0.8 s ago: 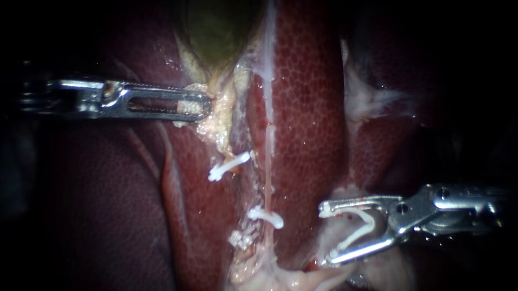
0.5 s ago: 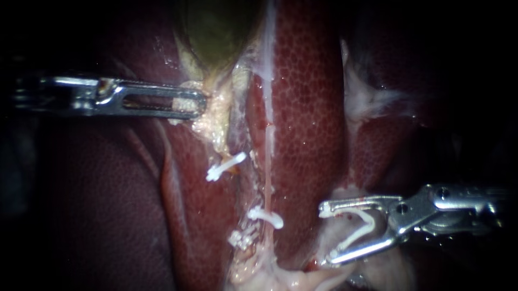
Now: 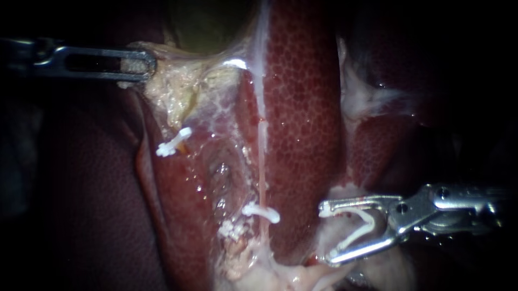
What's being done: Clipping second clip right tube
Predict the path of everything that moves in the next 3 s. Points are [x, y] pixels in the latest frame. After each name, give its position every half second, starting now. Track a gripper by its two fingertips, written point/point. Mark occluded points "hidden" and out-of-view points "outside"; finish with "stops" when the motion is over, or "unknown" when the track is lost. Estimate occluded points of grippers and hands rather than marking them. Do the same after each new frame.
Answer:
white surgical clip: [351, 227] [347, 225] [316, 209] [296, 204] [276, 200] [260, 197] [258, 198]
right clip applier: [321, 208]/[323, 261] [316, 205]/[320, 259] [290, 188]/[292, 237] [272, 186]/[272, 229] [255, 183]/[252, 222] [240, 182]/[235, 216] [238, 187]/[233, 217]

